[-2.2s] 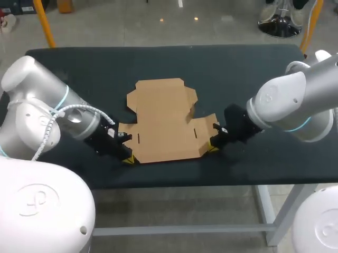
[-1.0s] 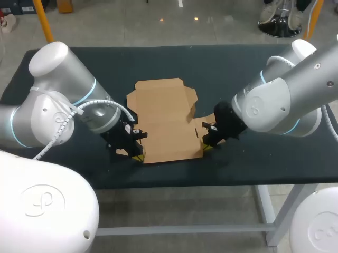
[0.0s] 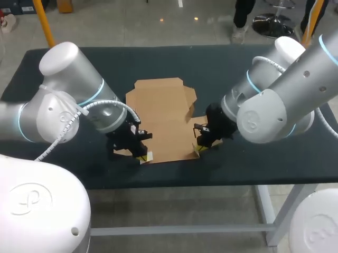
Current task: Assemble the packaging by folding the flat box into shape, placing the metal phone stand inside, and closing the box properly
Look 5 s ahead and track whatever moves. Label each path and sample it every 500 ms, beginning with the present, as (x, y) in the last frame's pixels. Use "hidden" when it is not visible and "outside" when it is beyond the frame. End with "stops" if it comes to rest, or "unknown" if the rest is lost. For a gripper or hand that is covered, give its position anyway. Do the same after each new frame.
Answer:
robot's left gripper: (143, 157) (144, 158) (145, 158) (145, 159) (144, 159) (145, 158) (140, 149) (135, 141) (130, 129) (123, 113) (121, 109)
robot's right gripper: (201, 148) (201, 148) (198, 151) (197, 152) (197, 153) (196, 150) (205, 145) (212, 136) (220, 123) (224, 109) (224, 105)

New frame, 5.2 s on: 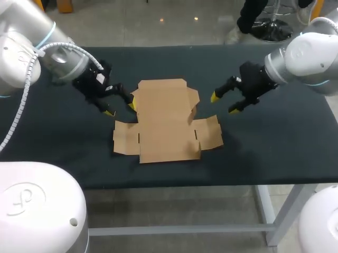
brown cardboard box: (167, 123) (167, 123) (167, 123) (167, 123) (167, 123) (166, 123) (165, 122) (164, 120) (163, 115) (163, 109) (160, 103)
robot's left gripper: (121, 108) (117, 91) (113, 85) (113, 83) (113, 83) (111, 84) (110, 86) (110, 86) (111, 83) (105, 74) (117, 71)
robot's right gripper: (224, 105) (218, 94) (207, 92) (202, 92) (198, 93) (193, 94) (190, 92) (192, 88) (192, 85) (195, 76) (195, 72)

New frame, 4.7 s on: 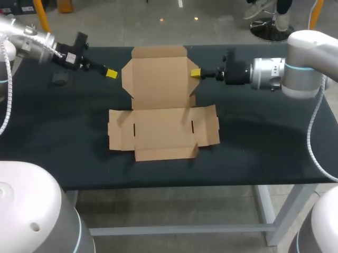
brown cardboard box: (163, 106) (159, 100) (156, 96) (154, 94) (152, 91) (152, 89) (153, 86) (155, 81) (157, 78) (158, 76) (161, 74)
robot's left gripper: (110, 72) (121, 70) (128, 69) (134, 68) (135, 67) (136, 66) (137, 64) (139, 57) (143, 52) stops
robot's right gripper: (195, 74) (194, 71) (191, 67) (189, 66) (188, 65) (188, 65) (192, 63) (203, 67) (214, 78) (214, 79) (208, 85)

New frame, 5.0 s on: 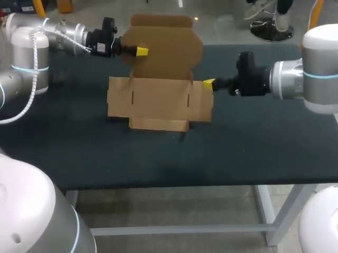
brown cardboard box: (161, 74) (165, 73) (170, 73) (169, 74) (167, 77) (167, 79) stops
robot's left gripper: (144, 51) (147, 49) (149, 50) (150, 53) (147, 56) (148, 59) stops
robot's right gripper: (208, 85) (211, 96) (214, 102) (213, 106) (207, 108) (198, 111) (195, 112) (182, 120) (174, 124) (171, 130) (171, 131)

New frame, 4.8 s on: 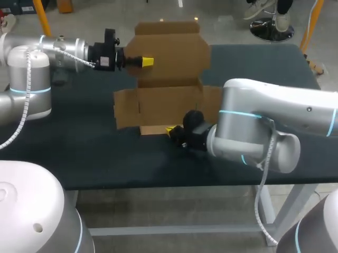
brown cardboard box: (168, 80) (168, 80) (168, 80) (168, 80) (168, 83) (168, 86) (169, 90) stops
robot's left gripper: (149, 60) (149, 60) (149, 61) (149, 61) (148, 64) (148, 74) (150, 82) (150, 88) stops

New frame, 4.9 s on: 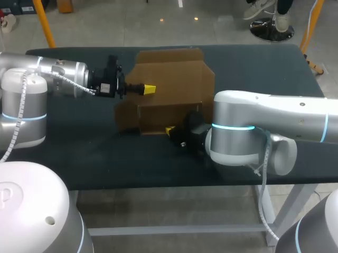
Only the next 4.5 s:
robot's right gripper: (171, 130) (171, 130) (170, 132) (181, 142) (199, 149) (220, 149) (238, 145) (243, 132) (231, 115) (221, 113)

